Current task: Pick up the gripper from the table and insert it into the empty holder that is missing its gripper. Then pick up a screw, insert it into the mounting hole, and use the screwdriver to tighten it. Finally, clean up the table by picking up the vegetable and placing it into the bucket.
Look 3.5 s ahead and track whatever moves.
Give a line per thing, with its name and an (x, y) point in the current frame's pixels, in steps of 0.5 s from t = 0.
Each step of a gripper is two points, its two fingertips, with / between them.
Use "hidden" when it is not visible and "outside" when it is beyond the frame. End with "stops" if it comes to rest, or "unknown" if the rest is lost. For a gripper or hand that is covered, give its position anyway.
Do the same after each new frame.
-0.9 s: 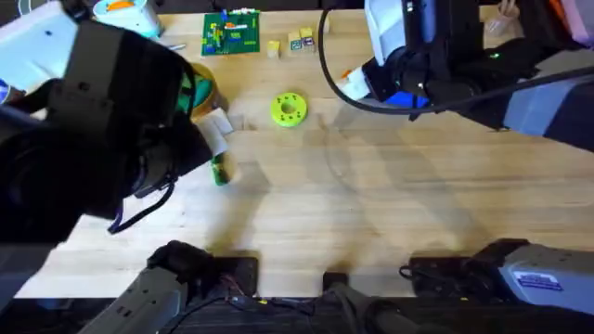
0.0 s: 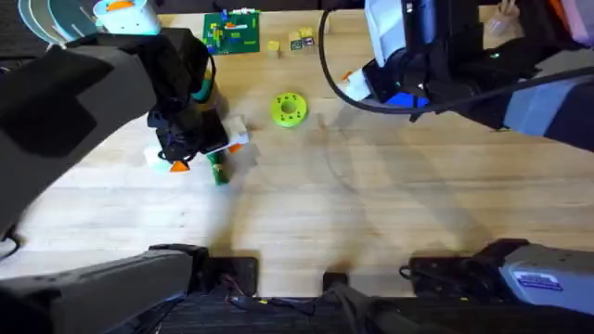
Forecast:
small green toy vegetable: (218, 167) (222, 167) (218, 162) (203, 129) (187, 99) (175, 99) (168, 99) (168, 99)
left gripper: (187, 169)/(231, 152) (209, 169)/(230, 159) (212, 163)/(225, 159) (195, 128)/(210, 125) (173, 99)/(196, 91) (153, 101)/(192, 84) (136, 92)/(189, 71) (128, 76)/(188, 58)
right gripper: (343, 78)/(376, 54) (343, 78)/(376, 54) (343, 78)/(376, 54) (343, 78)/(376, 54) (343, 78)/(376, 54) (343, 78)/(376, 54) (357, 83)/(391, 59) (378, 91)/(415, 67)

